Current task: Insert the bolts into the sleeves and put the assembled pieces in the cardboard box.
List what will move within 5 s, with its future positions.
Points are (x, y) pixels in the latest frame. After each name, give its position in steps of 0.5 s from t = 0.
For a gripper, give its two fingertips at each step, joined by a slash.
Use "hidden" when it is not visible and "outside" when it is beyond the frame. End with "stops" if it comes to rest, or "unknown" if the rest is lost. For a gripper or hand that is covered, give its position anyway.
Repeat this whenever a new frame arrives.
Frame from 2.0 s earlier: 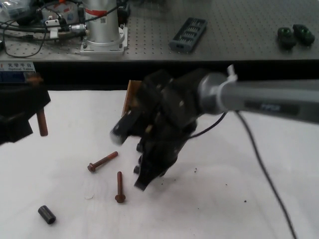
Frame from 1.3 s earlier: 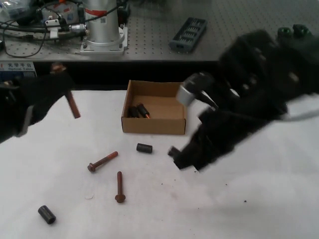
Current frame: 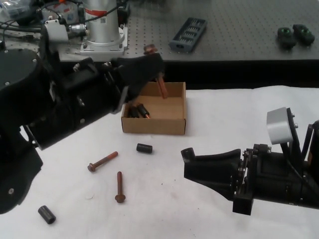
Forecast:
rusty bolt: (157, 72) (182, 93) (177, 105) (178, 111) (179, 113) (180, 115) (181, 123) (181, 144) (180, 147) (178, 142) (163, 107)
black sleeve: (189, 157) (188, 155) (185, 150) (185, 149) (185, 147) (185, 145) (184, 146) (183, 154) (181, 154) (177, 138) (160, 100)
robot's left gripper: (155, 82)/(157, 80) (179, 102)/(182, 101) (175, 109)/(178, 108) (175, 116)/(178, 115) (175, 119)/(177, 119) (175, 119)/(177, 118) (180, 126)/(183, 126) (179, 160)/(182, 160) (176, 168)/(183, 171) (163, 165)/(173, 168) (87, 174)/(106, 179)
robot's right gripper: (189, 168)/(191, 166) (185, 167)/(187, 165) (184, 161)/(185, 159) (184, 160)/(185, 158) (183, 161)/(185, 159) (183, 157)/(185, 155) (183, 155)/(185, 153) (182, 166)/(184, 164) (182, 163)/(184, 161) (182, 152)/(184, 151) (154, 91)/(158, 91)

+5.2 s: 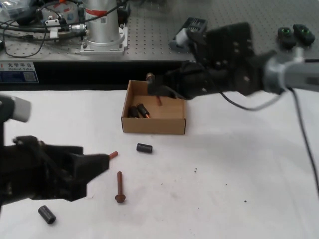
rusty bolt: (155, 90) (155, 101) (157, 106) (156, 112) hidden hidden hidden hidden hidden hidden (156, 113)
black sleeve: (153, 85) (152, 95) (155, 100) (156, 109) hidden hidden hidden hidden hidden hidden (157, 112)
robot's left gripper: (71, 161)/(90, 167) (59, 172)/(74, 177) (54, 176)/(69, 182) (54, 176)/(69, 182) (43, 171)/(60, 175) outside/(13, 148) outside/(11, 155) outside/(16, 165) outside/(16, 165) outside/(13, 166) outside
robot's right gripper: (150, 90)/(154, 90) (156, 105)/(160, 106) (157, 108)/(162, 108) (160, 103)/(172, 103) (135, 133)/(148, 127) (140, 166)/(156, 162) (119, 191)/(136, 185) (109, 197)/(126, 193) (119, 197)/(125, 195) (135, 199)/(139, 194) outside

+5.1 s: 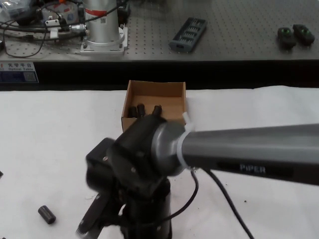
robot's left gripper: outside outside (23, 196)/(35, 218) (92, 220)/outside outside (95, 235)/outside (95, 234)/outside (94, 234)/outside (92, 237)/outside stops
robot's right gripper: outside outside (161, 173)/(170, 164) (186, 110)/(196, 106) (169, 123)/(178, 120) (159, 126)/(167, 122) (139, 134)/(149, 127) (137, 153)/(147, 144) (144, 155)/(150, 149) (155, 158)/(158, 154) (181, 178)/(183, 175)

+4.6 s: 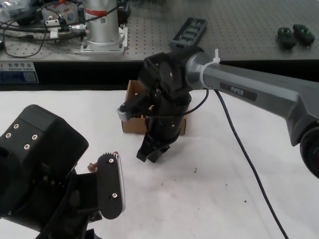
robot's left gripper: (91, 236)/outside (91, 237)/outside (91, 237)/outside (91, 237)/outside (91, 237)/outside (91, 237)/outside (95, 230)/outside (94, 226)/outside (105, 224)/outside outside outside
robot's right gripper: (156, 158)/(158, 155) (184, 180)/(187, 177) (206, 187)/(209, 184) (209, 201)/(212, 197) (239, 237)/(244, 231) (234, 221)/(244, 207) (231, 230)/(241, 217) (232, 233)/(239, 224) (242, 217)/(245, 212) (253, 176)/(257, 172) (251, 180)/(256, 175)

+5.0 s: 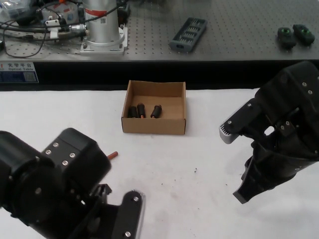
rusty bolt: hidden hidden hidden hidden (124, 185) (121, 142) (117, 88) (116, 63) (125, 75) (129, 78) (120, 83)
black sleeve: hidden hidden hidden hidden hidden hidden hidden (159, 136) (151, 137) (150, 140) (150, 144)
robot's left gripper: outside outside outside outside (122, 225)/(125, 229) (116, 91)/(119, 91) (115, 67)/(117, 65) (114, 78)/(116, 76) (134, 100)/(135, 99) (128, 102)/(129, 100) (121, 97)/(122, 95)
robot's right gripper: (251, 180)/(256, 175) (252, 181)/(256, 177) (254, 184)/(258, 180) (254, 185)/(259, 181) (250, 176)/(255, 172) (226, 153)/(231, 150) (174, 136)/(177, 133) (152, 122)/(154, 121) (146, 132)/(147, 132) (146, 132)/(148, 131) (145, 138)/(146, 134)

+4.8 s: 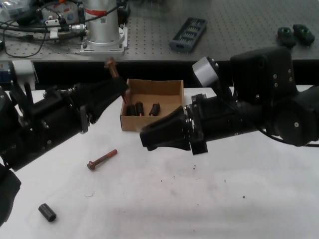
rusty bolt: (119, 82) (121, 85) (124, 89) (127, 95) (131, 103) (135, 110) (135, 109) (135, 109) (136, 134) (129, 164) (118, 188)
black sleeve: (150, 142) (149, 147) (149, 151) (149, 153) (149, 154) (150, 155) (150, 156) (155, 149) (169, 137) (177, 132) (177, 133)
robot's left gripper: (122, 102)/(123, 100) (123, 104)/(124, 102) (127, 108)/(129, 107) (128, 117)/(129, 117) (136, 124)/(137, 124) (136, 129)/(137, 129) (133, 122)/(134, 122) (138, 131)/(140, 130) (139, 131)/(141, 131) (124, 184)/(126, 183) (93, 201)/(97, 200)
robot's right gripper: (146, 136)/(147, 134) (145, 144)/(146, 139) (144, 146)/(145, 143) (144, 148)/(144, 145) (144, 148)/(144, 145) (144, 149)/(144, 146) (145, 149)/(144, 148) (147, 144)/(146, 142) (172, 124)/(172, 122) (174, 130)/(174, 129) (174, 129)/(175, 129)

